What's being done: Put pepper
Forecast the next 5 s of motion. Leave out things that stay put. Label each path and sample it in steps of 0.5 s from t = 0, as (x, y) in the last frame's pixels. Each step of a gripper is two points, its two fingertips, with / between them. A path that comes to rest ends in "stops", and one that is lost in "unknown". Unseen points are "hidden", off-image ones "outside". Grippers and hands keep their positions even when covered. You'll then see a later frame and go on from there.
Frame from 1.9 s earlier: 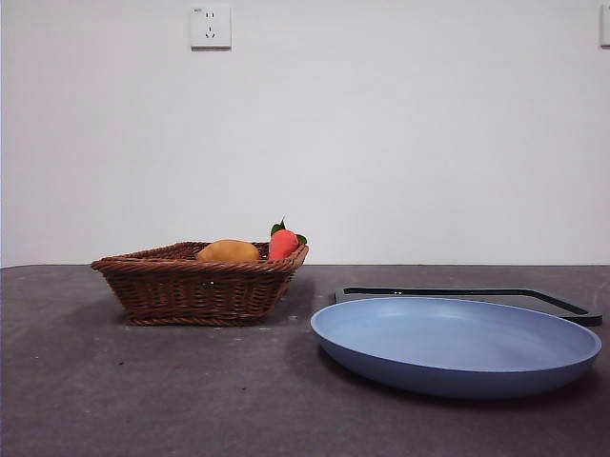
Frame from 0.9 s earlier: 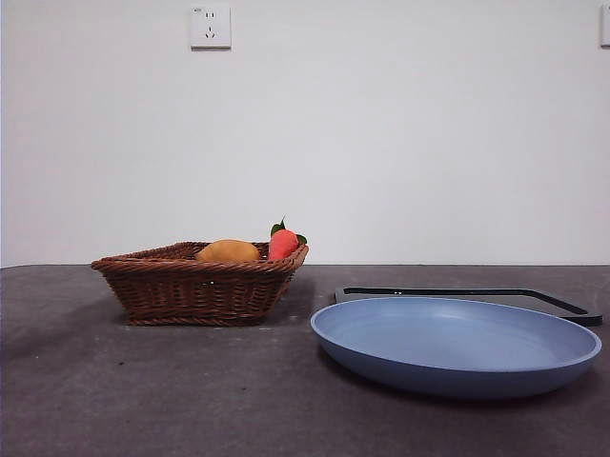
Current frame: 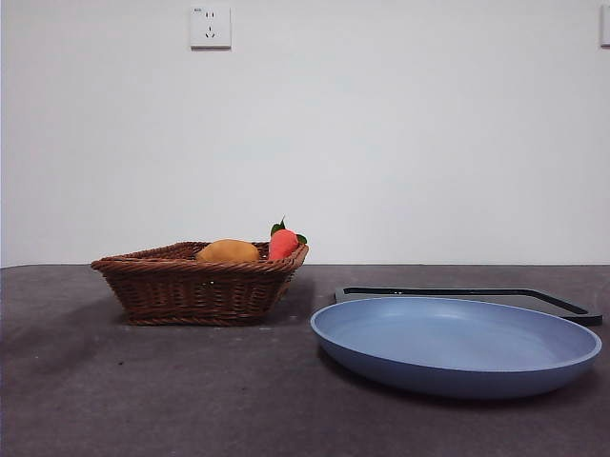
blue plate: (456, 346) (456, 346) (456, 346) (455, 329) (479, 201) (503, 91) (505, 83) (496, 122) (455, 205) (437, 207) (437, 210)
green pepper: hidden hidden hidden hidden hidden hidden hidden hidden (320, 94) (400, 161) (420, 194)
left gripper: outside outside outside outside outside (182, 225)/(232, 221) (188, 274)/(227, 271) (198, 213)/(233, 215) (296, 98)/(343, 96) (382, 166)/(428, 171) (388, 199)/(440, 207)
right gripper: outside (551, 244)/(608, 249) (537, 324)/(578, 332) (544, 307)/(560, 320) outside outside outside outside (553, 202)/(563, 212) (533, 207)/(543, 219) (536, 207)/(546, 221)

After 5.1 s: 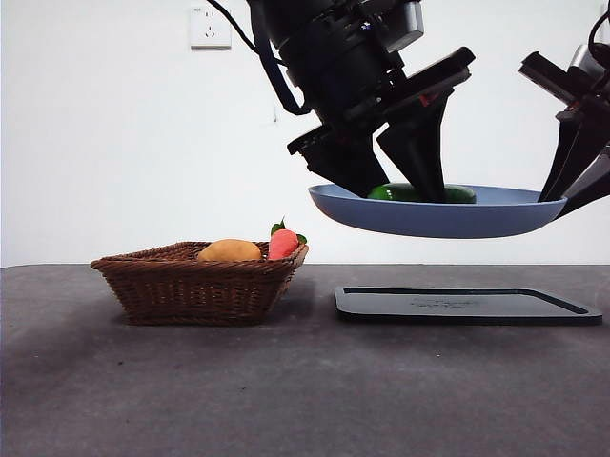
blue plate: (437, 210) (448, 222) (464, 243) (464, 279) (462, 292) stops
green pepper: (421, 197) (430, 210) (452, 235) (454, 273) (452, 284) stops
left gripper: (387, 202)/(440, 210) (394, 178)/(434, 169) outside outside outside outside outside outside outside outside outside
right gripper: (537, 208)/(547, 222) (547, 220)/(555, 235) (551, 238)/(555, 254) (545, 275)/(549, 290) (535, 289)/(552, 304) (535, 256)/(569, 272) (572, 50)/(607, 61) outside outside outside outside

